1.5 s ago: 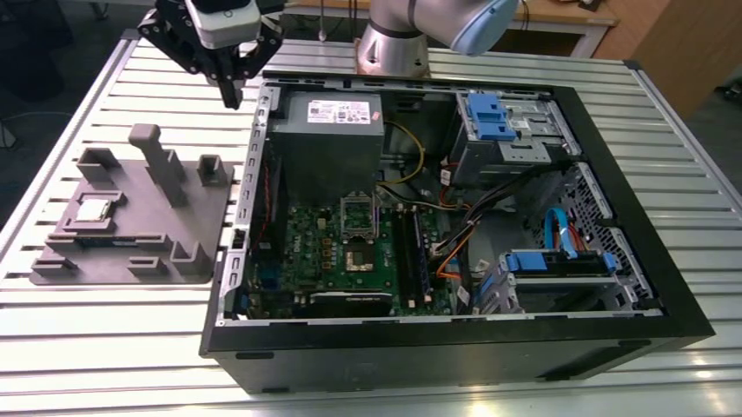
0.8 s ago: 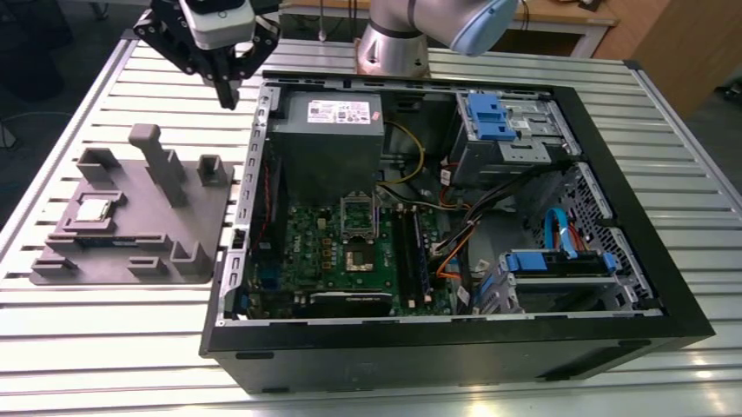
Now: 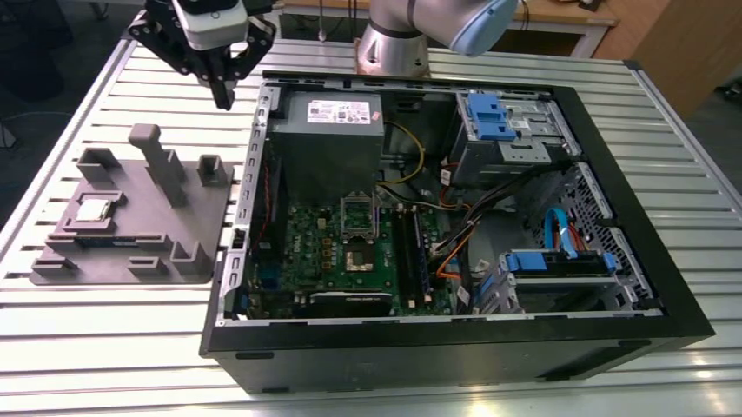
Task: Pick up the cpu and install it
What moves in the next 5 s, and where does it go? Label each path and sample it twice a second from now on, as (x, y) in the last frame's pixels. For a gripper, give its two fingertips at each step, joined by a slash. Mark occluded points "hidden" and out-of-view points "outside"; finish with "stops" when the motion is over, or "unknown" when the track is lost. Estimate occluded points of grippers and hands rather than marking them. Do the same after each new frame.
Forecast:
gripper: (228, 113)/(228, 113) (225, 113)/(225, 113) (222, 113)/(222, 113) (220, 114)/(220, 114) (217, 114)/(216, 114) (214, 114)/(214, 114) (212, 115)/(211, 115) (209, 115)/(209, 115) (206, 115)/(206, 115) (203, 116)/(202, 116) (199, 116)/(198, 116)

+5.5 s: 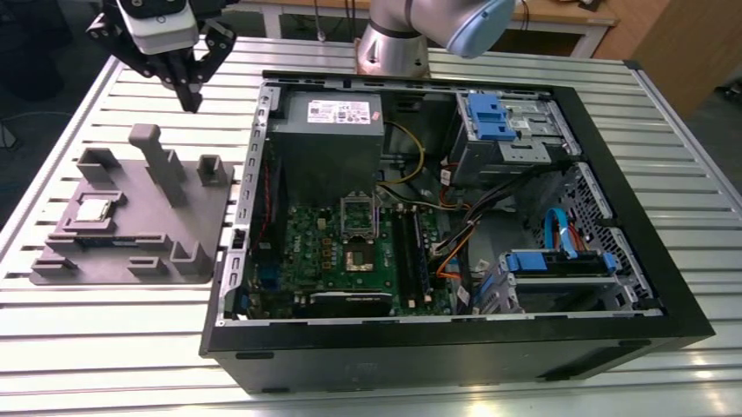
gripper: (195, 116)/(194, 116) (191, 116)/(191, 116) (186, 117)/(186, 117) (182, 117)/(182, 117) (179, 118)/(179, 118) (176, 118)/(176, 118) (173, 119)/(173, 119) (171, 119)/(171, 119) stops

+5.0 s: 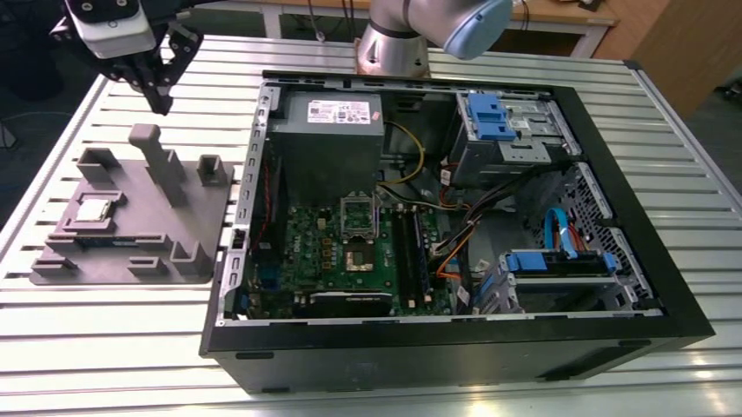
gripper: (166, 120)/(165, 120) (164, 120)/(164, 120) (162, 120)/(162, 120) (160, 121)/(160, 121) (158, 121)/(158, 121) (156, 121)/(156, 121) (155, 121)/(154, 121) (151, 122)/(151, 122) (143, 122)/(142, 122) (131, 122)/(131, 122) (118, 122)/(118, 122)

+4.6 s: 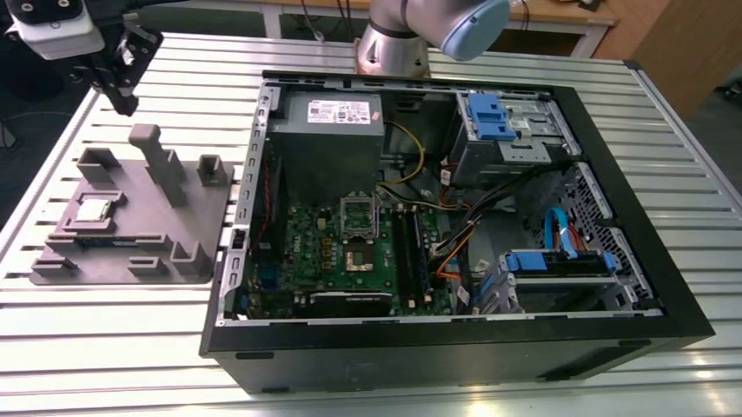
gripper: (129, 122)/(129, 122) (115, 122)/(115, 122) (103, 122)/(103, 122) (98, 122)/(98, 122) (98, 122)/(97, 122) (93, 122)/(93, 122) (82, 122)/(82, 122) (70, 122)/(69, 122) (58, 122)/(58, 122) (47, 122)/(47, 122) (35, 122)/(35, 122)

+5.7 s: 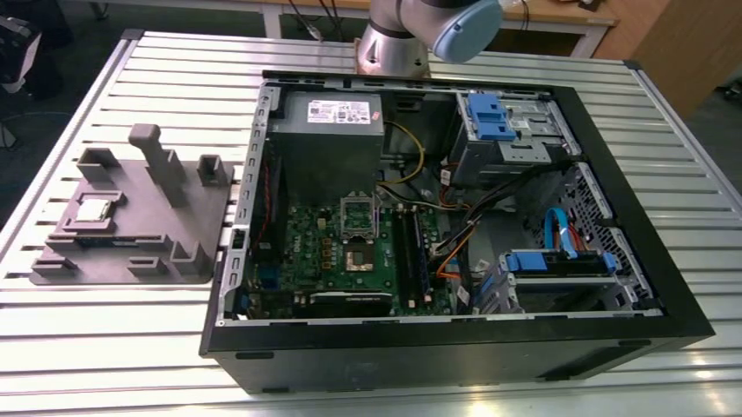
gripper: (27, 122)/(27, 122) (27, 122)/(27, 122) (27, 122)/(27, 122) (30, 122)/(24, 122) (42, 122)/(11, 121) (49, 121)/(1, 119) (50, 122)/(1, 121) stops

